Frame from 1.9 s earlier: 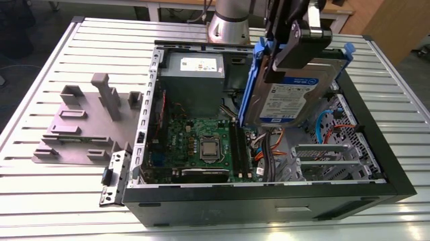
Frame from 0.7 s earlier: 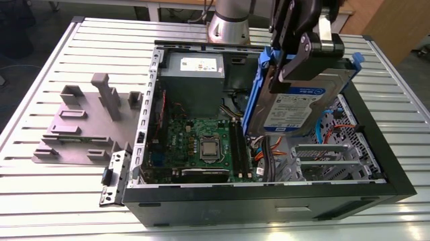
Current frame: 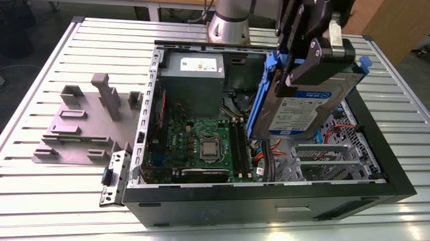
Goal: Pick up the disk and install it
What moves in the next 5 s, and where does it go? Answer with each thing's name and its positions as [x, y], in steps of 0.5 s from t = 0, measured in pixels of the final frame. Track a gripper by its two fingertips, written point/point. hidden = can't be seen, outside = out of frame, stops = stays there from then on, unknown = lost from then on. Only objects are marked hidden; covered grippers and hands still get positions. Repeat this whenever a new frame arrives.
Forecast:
hard disk in blue caddy: [303, 98] [308, 99] [313, 99] [318, 100] [322, 101] [327, 102] [331, 104] [333, 105] [334, 105] [337, 107] [342, 110]
gripper: [279, 78]/[283, 93] [285, 79]/[290, 94] [290, 79]/[294, 94] [295, 80]/[300, 95] [300, 81]/[305, 96] [305, 82]/[311, 97] [309, 84]/[315, 100] [311, 85]/[317, 101] [311, 85]/[317, 101] [314, 87]/[320, 103] [320, 90]/[326, 106]

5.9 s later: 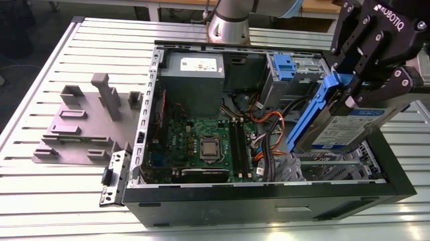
hard disk in blue caddy: [351, 114] [357, 116] [358, 117] [359, 117] [360, 118] [362, 119] [364, 121] [365, 122] stops
gripper: [330, 95]/[337, 111] [335, 96]/[343, 113] [337, 97]/[345, 114] [337, 97]/[345, 114] [339, 98]/[346, 114] [342, 99]/[350, 116] [345, 101]/[353, 117] [346, 103]/[354, 119] [344, 105]/[352, 121] stops

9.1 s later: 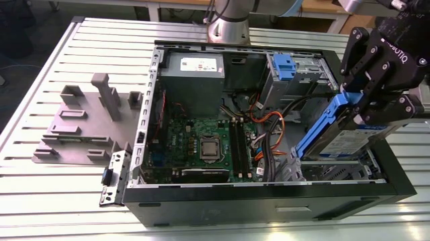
hard disk in blue caddy: [358, 127] [357, 129] [355, 132] [353, 134] [352, 136] [350, 138] [348, 140] [347, 141] stops
gripper: [339, 110]/[346, 126] [339, 113]/[346, 129] [337, 116]/[344, 132] [336, 119]/[343, 135] [335, 121]/[342, 137] [334, 123]/[341, 139] [333, 125]/[339, 141] [332, 127]/[338, 143] stops

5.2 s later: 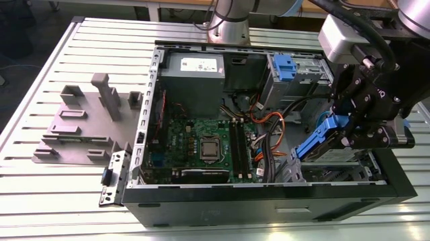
hard disk in blue caddy: [345, 144] [345, 144] [340, 147] [332, 152] [332, 152] [332, 152] [328, 155] [325, 159] [321, 162] [318, 165] [318, 165]

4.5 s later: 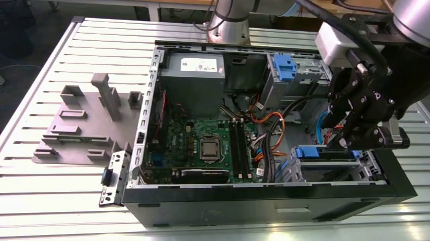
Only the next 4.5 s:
gripper: [328, 127]/[334, 146] [326, 134]/[330, 145] [325, 142]/[325, 143] [324, 144]/[324, 144] [324, 144]/[324, 144] [325, 144]/[325, 144] [328, 144]/[328, 144] stops

